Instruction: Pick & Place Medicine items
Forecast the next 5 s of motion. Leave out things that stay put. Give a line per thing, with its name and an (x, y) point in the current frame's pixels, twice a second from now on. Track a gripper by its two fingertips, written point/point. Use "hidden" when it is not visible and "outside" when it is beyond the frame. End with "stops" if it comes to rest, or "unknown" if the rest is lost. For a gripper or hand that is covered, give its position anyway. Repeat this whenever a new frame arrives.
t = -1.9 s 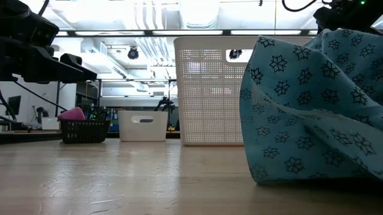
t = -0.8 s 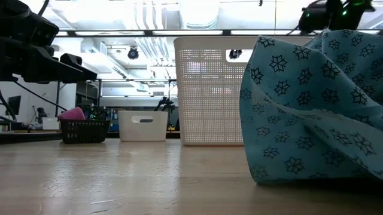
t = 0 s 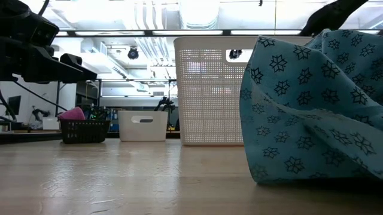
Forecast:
gray patterned cloth: hidden hidden hidden hidden hidden hidden hidden hidden (303, 40) (287, 14) (275, 3)
robot's right gripper: (303, 125)/(333, 125) (312, 141)/(342, 138) (313, 151)/(343, 145) (316, 148)/(337, 145) (326, 147)/(329, 146) (333, 142)/(335, 142) (323, 110)/(325, 111) (321, 79)/(323, 79) (310, 46)/(311, 46) (301, 2)/(301, 3) outside

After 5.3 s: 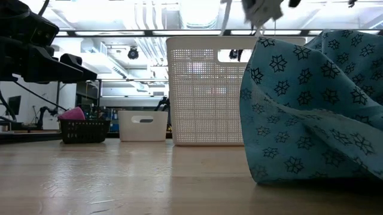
gray patterned cloth: (262, 4) (241, 33) (239, 56) (238, 57) (236, 62) (237, 92) (238, 116) stops
robot's right gripper: outside (247, 32)/(247, 34) (248, 63)/(248, 64) (246, 65)/(247, 67) (246, 64)/(247, 68) (246, 62)/(247, 68) (246, 58)/(248, 65) (245, 41)/(245, 50) outside/(251, 10) outside (293, 1)/(279, 14)

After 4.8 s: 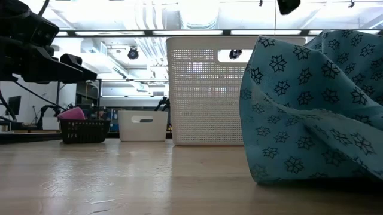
robot's right gripper: outside (309, 24)/(292, 35) (368, 33)/(341, 51) outside outside outside outside outside outside outside outside

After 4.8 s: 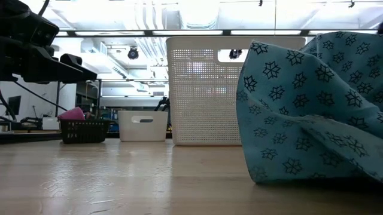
blue snowflake-patterned hospital gown: (318, 110) (330, 94) (320, 102) (312, 109) (313, 109) (314, 107) (312, 111) (311, 112) (301, 101) (291, 90) (284, 83)

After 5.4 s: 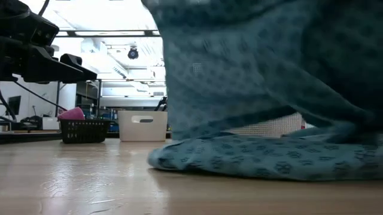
blue snowflake-patterned hospital gown: (279, 78) (292, 79) (302, 79) (304, 82) (305, 86) (300, 74) (293, 63) (274, 53) (256, 44) (244, 42) (250, 59)
robot's right gripper: (364, 1)/(361, 3) outside outside outside outside outside outside outside outside outside (202, 18)/(203, 18)

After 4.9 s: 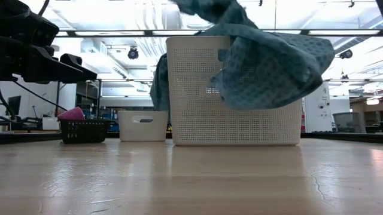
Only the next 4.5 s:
blue snowflake-patterned hospital gown: (250, 57) (249, 66) (248, 69) stops
robot's right gripper: (201, 6)/(202, 6) (217, 61)/(218, 61) (225, 94)/(226, 93) (225, 97)/(226, 97) (224, 103)/(230, 103) (221, 76)/(228, 77) (234, 22)/(238, 28) (266, 13)/(273, 20) (288, 21)/(297, 27) (322, 25)/(324, 36)

